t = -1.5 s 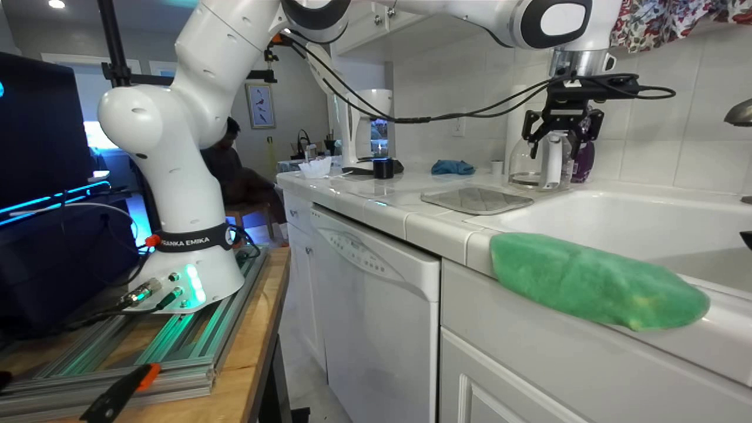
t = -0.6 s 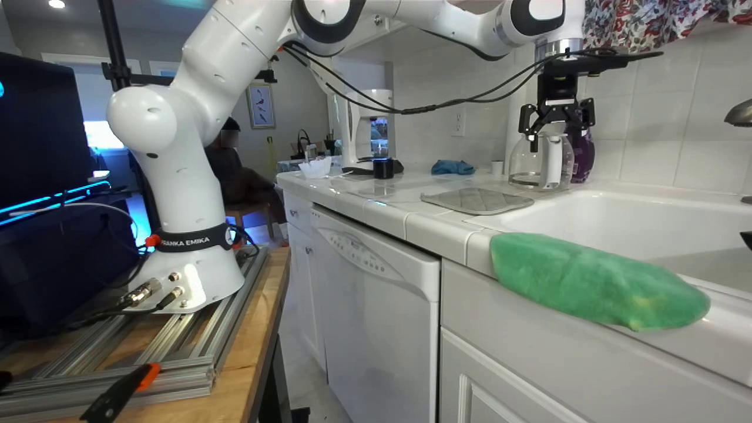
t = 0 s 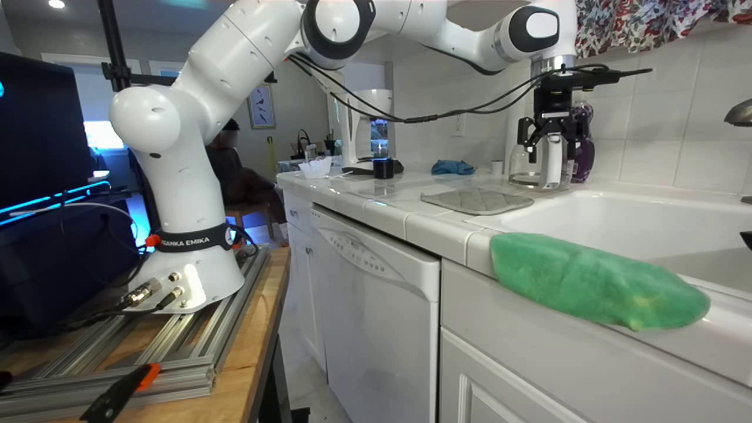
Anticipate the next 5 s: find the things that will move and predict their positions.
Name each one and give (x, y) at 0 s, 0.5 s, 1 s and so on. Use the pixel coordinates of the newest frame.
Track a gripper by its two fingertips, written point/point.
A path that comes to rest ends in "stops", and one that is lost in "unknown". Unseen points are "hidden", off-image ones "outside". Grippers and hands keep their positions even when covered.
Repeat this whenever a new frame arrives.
glass coffee carafe with white handle: (542, 162) (543, 161) (544, 159) (545, 157) (546, 155) (549, 152) (552, 152) (556, 153) (553, 159) (541, 160) (537, 160)
gripper: (571, 160)/(534, 163) (568, 158)/(549, 161) (562, 157)/(560, 157) (561, 157)/(561, 157) (557, 155)/(557, 155) (555, 148)/(555, 148) (555, 142)/(555, 142) (562, 147)/(562, 147) (562, 161)/(562, 161) (549, 165)/(549, 165) (551, 162)/(543, 163)

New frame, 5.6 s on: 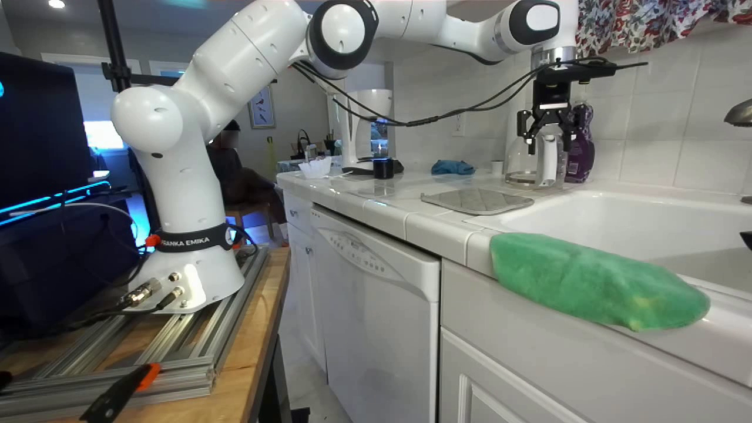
gripper: (566, 152)/(534, 155) (569, 140)/(532, 145) (558, 143)/(539, 146) (555, 144)/(542, 146) (555, 141)/(541, 143) (555, 128)/(541, 130) (556, 128)/(542, 130) (556, 129)/(542, 130) (560, 136)/(546, 137) (558, 146)/(544, 147) (560, 147)/(535, 148)

